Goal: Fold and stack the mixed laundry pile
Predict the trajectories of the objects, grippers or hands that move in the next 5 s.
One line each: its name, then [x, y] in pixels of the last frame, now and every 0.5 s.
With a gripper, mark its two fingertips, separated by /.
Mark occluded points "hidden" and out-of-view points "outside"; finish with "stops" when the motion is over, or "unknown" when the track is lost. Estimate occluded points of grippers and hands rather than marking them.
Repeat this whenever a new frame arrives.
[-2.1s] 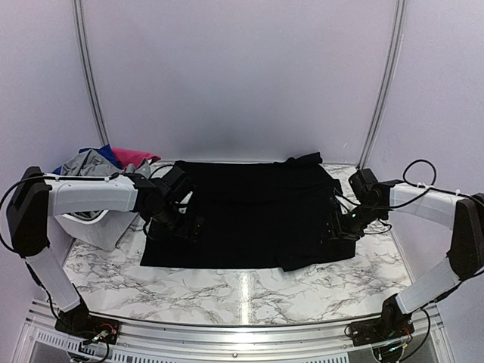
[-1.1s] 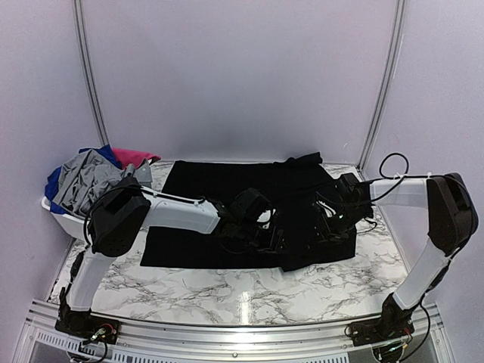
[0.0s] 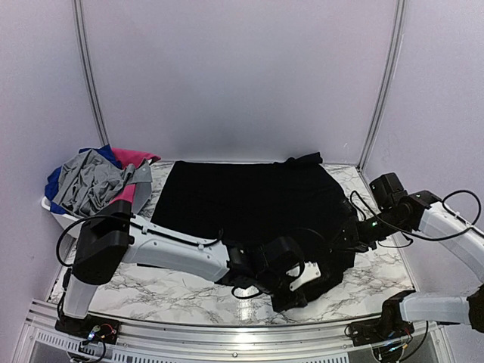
robot's left gripper: [302, 297]/[305, 304] [281, 268]/[291, 291] [236, 245]/[254, 256] [222, 231]/[244, 239] [189, 227]/[217, 228] [163, 234]/[189, 224] [143, 258]/[166, 243] [133, 263]/[147, 253] [133, 267]/[144, 260] [141, 260]/[142, 260] [137, 261]/[137, 261]
robot's right gripper: [329, 246]/[335, 248] [336, 261]/[344, 264] [334, 279]/[337, 280] [333, 292]/[333, 292] [326, 291]/[334, 291] [340, 265]/[352, 271] [343, 279]/[352, 284] [353, 273]/[353, 273] stops

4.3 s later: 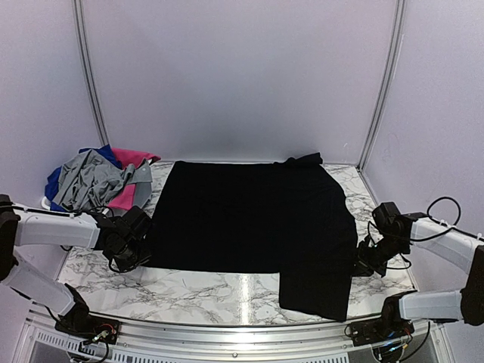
black T-shirt: [257, 228] [259, 225] [260, 223] [262, 220] [262, 220] [262, 220] [263, 221] [258, 218] [255, 213] [253, 208] [253, 206]
robot's left gripper: [138, 262]/[144, 259] [141, 261]/[141, 261] [140, 250]/[140, 250] [144, 222]/[144, 222] [149, 217]/[149, 217] [148, 219]/[148, 219] [148, 219]/[148, 219] [149, 220]/[149, 220] [147, 217]/[147, 217] [151, 208]/[151, 208] [153, 204]/[153, 204]
robot's right gripper: [351, 273]/[351, 273] [352, 271]/[352, 271] [353, 252]/[353, 252] [353, 219]/[353, 219] [345, 241]/[355, 249] [350, 272]/[363, 279] [357, 280]/[359, 281] [345, 248]/[345, 248] [343, 196]/[343, 196] [344, 182]/[344, 182] [339, 182]/[339, 182]

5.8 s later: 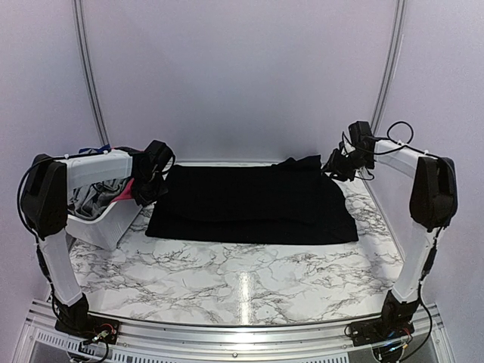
robot's left gripper: [148, 202]/[157, 198] [157, 190]/[177, 187] [180, 202]/[200, 201] [181, 202]/[201, 200] [180, 198]/[200, 196] [178, 195]/[198, 194] [175, 193]/[196, 191] [175, 193]/[195, 191] [172, 192]/[193, 190] stops
robot's right gripper: [323, 170]/[330, 175] [341, 190]/[351, 198] [317, 213]/[325, 220] [312, 217]/[319, 223] [314, 214]/[314, 214] [312, 199]/[312, 199] [308, 195]/[314, 201] [312, 216]/[320, 223] [310, 218]/[316, 223] [310, 220]/[310, 220] [307, 204]/[307, 204]

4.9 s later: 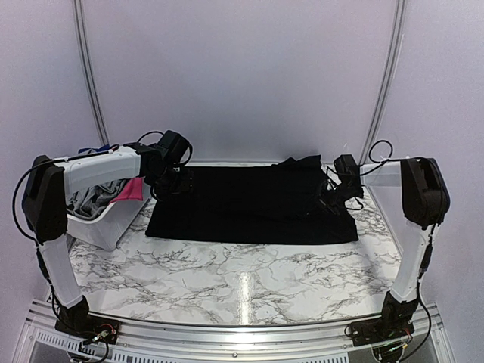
black T-shirt: [253, 205] [253, 203] [253, 204] [253, 204] [253, 204] [253, 204] [254, 205] [255, 214] [256, 223] [258, 232] [258, 240]
robot's left gripper: [171, 192]/[192, 189] [170, 191]/[190, 189] [172, 195]/[193, 193] [178, 216]/[197, 218] [176, 220]/[195, 222] [172, 221]/[191, 223] [169, 223]/[186, 226] [173, 235]/[189, 239] [166, 250]/[185, 254] [175, 240]/[193, 244] [173, 255]/[192, 260]
robot's right gripper: [308, 211]/[308, 211] [291, 182]/[291, 182] [297, 180]/[305, 186] [337, 216]/[344, 219] [342, 223]/[348, 225] [345, 214]/[345, 214] [346, 221]/[346, 221] [353, 233]/[353, 233] [356, 231]/[365, 236] [329, 225]/[338, 229] [338, 250]/[347, 255]

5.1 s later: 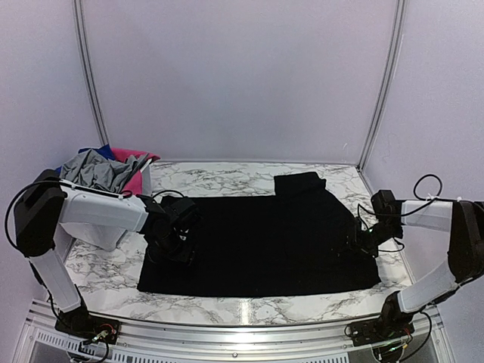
robot's left gripper: [172, 256]/[193, 262] [179, 195]/[200, 195] [172, 192]/[192, 194] [171, 189]/[185, 196] [158, 186]/[168, 194] [162, 194]/[170, 201] [163, 195]/[170, 200] [168, 198]/[168, 198] [169, 193]/[169, 193] [169, 198]/[169, 198] [170, 203]/[170, 203]
robot's right gripper: [338, 251]/[348, 257] [336, 177]/[346, 182] [323, 173]/[332, 178] [316, 177]/[321, 180] [318, 178]/[318, 178] [318, 179]/[318, 179] [318, 179]/[318, 179] [318, 179]/[318, 179] [319, 174]/[319, 174] [324, 173]/[324, 173] [332, 178]/[332, 178]

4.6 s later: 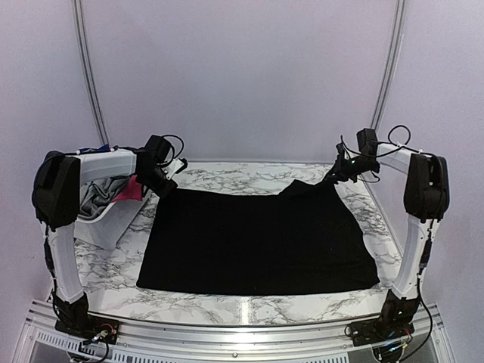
black T-shirt: [257, 241] [259, 245] [259, 250] stops
robot's left gripper: [169, 192]/[169, 192] [166, 208]/[166, 208] [160, 227]/[160, 227] [158, 218]/[158, 218] [157, 229]/[157, 229] [155, 228]/[155, 228] [144, 196]/[163, 218] [159, 167]/[183, 178] [173, 187]/[193, 198] [178, 223]/[193, 230] [178, 217]/[193, 223]
robot's right gripper: [326, 176]/[326, 176] [334, 186]/[334, 186] [341, 206]/[341, 206] [349, 209]/[349, 209] [350, 233]/[350, 233] [351, 235]/[351, 235] [349, 224]/[361, 232] [335, 204]/[345, 209] [326, 212]/[337, 216] [324, 214]/[334, 218] [316, 210]/[323, 214]

